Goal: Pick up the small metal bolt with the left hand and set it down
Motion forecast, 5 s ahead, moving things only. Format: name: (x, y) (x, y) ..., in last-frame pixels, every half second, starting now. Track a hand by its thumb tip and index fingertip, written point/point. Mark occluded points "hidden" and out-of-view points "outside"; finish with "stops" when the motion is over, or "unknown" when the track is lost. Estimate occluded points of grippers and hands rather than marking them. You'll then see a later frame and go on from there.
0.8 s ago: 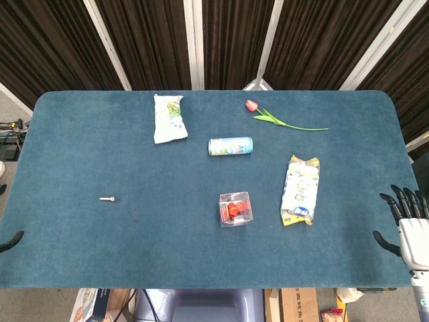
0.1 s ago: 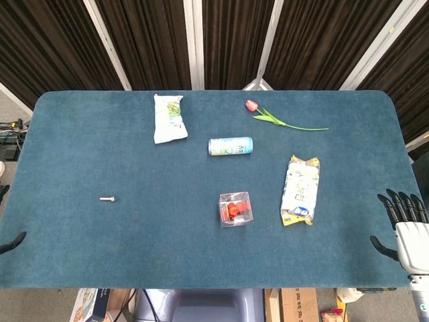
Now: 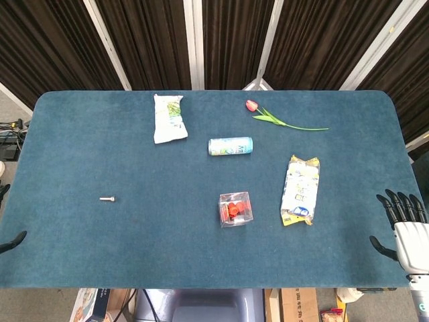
left robot hand: (26, 232)/(9, 185) (30, 225)/(16, 178) (45, 206)/(46, 174) (68, 198)/(71, 173) (88, 200)/(91, 180) (99, 202)/(102, 189) (104, 203)/(105, 195) (103, 202)/(103, 196) (102, 201)/(103, 196) stops

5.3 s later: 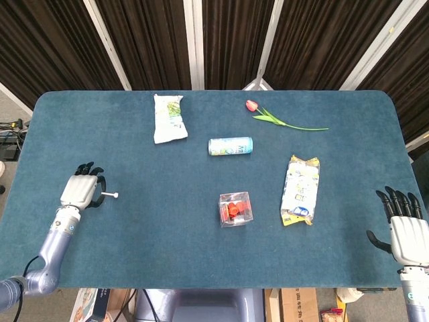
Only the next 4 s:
small metal bolt: (110, 195) (113, 193) (107, 191) hidden hidden hidden hidden (102, 191) (102, 191)
left robot hand: (103, 195)/(104, 191) (105, 194)/(107, 189) (100, 191)/(103, 185) (97, 190)/(101, 184) (100, 192)/(104, 186) (102, 193)/(115, 169) (94, 195)/(105, 162) (75, 201)/(77, 161) (52, 214)/(46, 173)

